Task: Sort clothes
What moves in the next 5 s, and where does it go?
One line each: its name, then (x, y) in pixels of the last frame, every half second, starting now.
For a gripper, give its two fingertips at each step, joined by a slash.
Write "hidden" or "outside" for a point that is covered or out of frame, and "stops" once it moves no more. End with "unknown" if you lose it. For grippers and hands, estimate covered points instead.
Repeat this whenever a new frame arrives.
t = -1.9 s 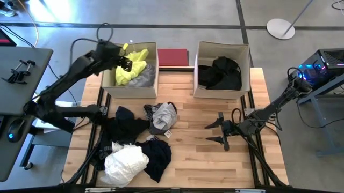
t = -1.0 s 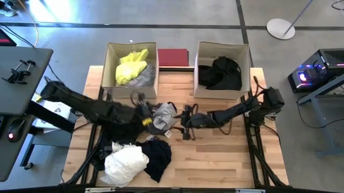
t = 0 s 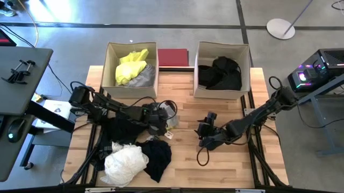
light grey garment: (167, 116) (172, 108) (147, 70) (137, 65) (135, 66) stops
dark grey garment: (159, 118) (159, 118) (159, 118) (159, 118) (159, 118) (159, 118) (159, 118) (159, 118) (161, 118) (152, 101) (143, 84)
robot's left gripper: (164, 117)/(165, 120) (174, 113)/(174, 113) (146, 71)/(147, 71) (135, 61)/(135, 61) (132, 72)/(133, 73) (138, 66)/(141, 68) (161, 103)/(161, 106) (165, 115)/(166, 118) (167, 120)/(167, 121) (178, 114)/(178, 114) (149, 59)/(149, 59)

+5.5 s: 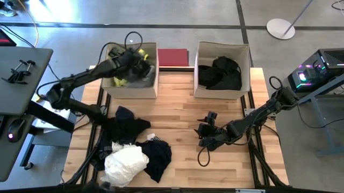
dark grey garment: (134, 67) (135, 69) (135, 71) (135, 72) (136, 73) (139, 78) (142, 83) (136, 76) (134, 73) stops
robot's left gripper: (127, 55)/(127, 55) (124, 69)/(125, 69) (120, 57)/(124, 59) (139, 65)/(141, 66) (141, 73)/(141, 73) (153, 79)/(153, 79) (145, 93)/(145, 93) (116, 52)/(116, 52) (132, 60)/(136, 62) (127, 58)/(133, 61) (135, 76)/(135, 76)
robot's right gripper: (194, 129)/(197, 120) (194, 129)/(197, 120) (194, 129)/(197, 120) (194, 129)/(197, 121) (194, 129)/(197, 121) (193, 130)/(196, 121) (182, 139)/(182, 129) stops

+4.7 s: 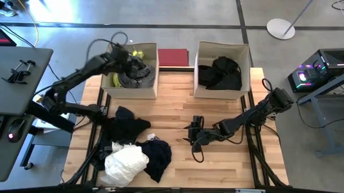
dark navy underwear with lettered waistband: (155, 158) (155, 158) (155, 158) (155, 158) (155, 155) (171, 134) (199, 102) (221, 73) (222, 61) (218, 71) (219, 72)
robot's left gripper: (127, 67)/(131, 68) (134, 74)/(135, 74) (130, 61)/(133, 62) (133, 80)/(135, 82) (142, 94)/(144, 96) (140, 92)/(142, 94) (150, 96)/(152, 98) (168, 110)/(170, 113) stops
robot's right gripper: (183, 138)/(184, 129) (183, 137)/(183, 128) (176, 143)/(174, 134) (159, 150)/(155, 142) (157, 147)/(154, 142) (167, 130)/(167, 130) (200, 104)/(200, 104) (238, 55)/(239, 54) (226, 49)/(226, 49) (215, 74)/(215, 74) (216, 78)/(218, 76)

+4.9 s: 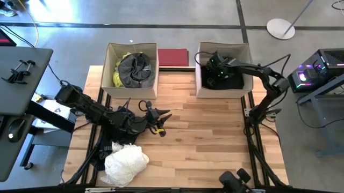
plain black garment: (131, 130) (131, 130) (131, 130) (131, 130) (131, 130) (131, 129) (134, 122) (150, 103) (159, 103) (161, 124) (158, 116)
slate blue garment: (124, 122) (124, 122) (124, 122) (124, 122) (124, 122) (124, 122) (127, 119) (141, 110) (148, 116) (149, 136) (152, 138)
robot's left gripper: (170, 111)/(172, 114) (170, 111)/(172, 114) (170, 112)/(172, 114) (170, 126)/(171, 129) (136, 131)/(137, 134) (125, 123)/(130, 127) (130, 126)/(131, 127) (147, 107)/(147, 107) (153, 106)/(153, 106) (158, 120)/(159, 122) (159, 124)/(160, 124)
robot's right gripper: (216, 79)/(217, 78) (218, 65)/(224, 61) (212, 82)/(215, 75) (206, 109)/(207, 101) (199, 126)/(199, 118) stops

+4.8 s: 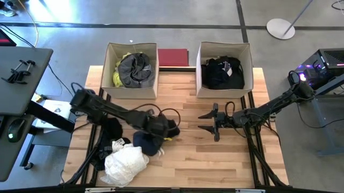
plain black garment: (163, 129) (150, 97) (138, 71) (134, 68) stops
slate blue garment: (151, 139) (153, 138) (155, 137) (155, 137) (155, 137) (155, 137) (155, 137) (154, 136) (154, 134) (152, 109) (143, 61)
robot's left gripper: (159, 125)/(161, 128) (161, 111)/(161, 111) (134, 62)/(134, 62) (133, 69)/(133, 69) (136, 72)/(139, 74) (136, 63)/(141, 66) (163, 109)/(165, 115) (164, 130)/(166, 136) (162, 131)/(164, 135) (165, 110)/(165, 110) (135, 48)/(135, 49)

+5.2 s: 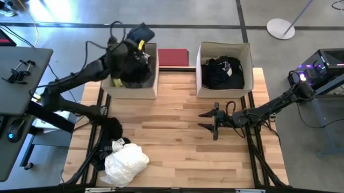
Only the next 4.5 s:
slate blue garment: (137, 47) (135, 69) stops
black garment with printed waistband: (107, 144) (107, 144) (107, 144) (107, 144) (107, 144) (107, 144) (107, 144) (107, 145) (116, 137) (131, 112)
white garment: (125, 165) (125, 165) (125, 165) (125, 165) (125, 165) (125, 165) (125, 165) (125, 165) (126, 162) (132, 139)
robot's left gripper: (135, 41)/(135, 41) (137, 73)/(137, 73) (137, 69)/(139, 70) (127, 59)/(132, 62) (140, 93)/(142, 98) (129, 125)/(131, 129) (114, 136)/(117, 139) (110, 142)/(116, 147) (123, 136)/(124, 136) (133, 111)/(133, 111)

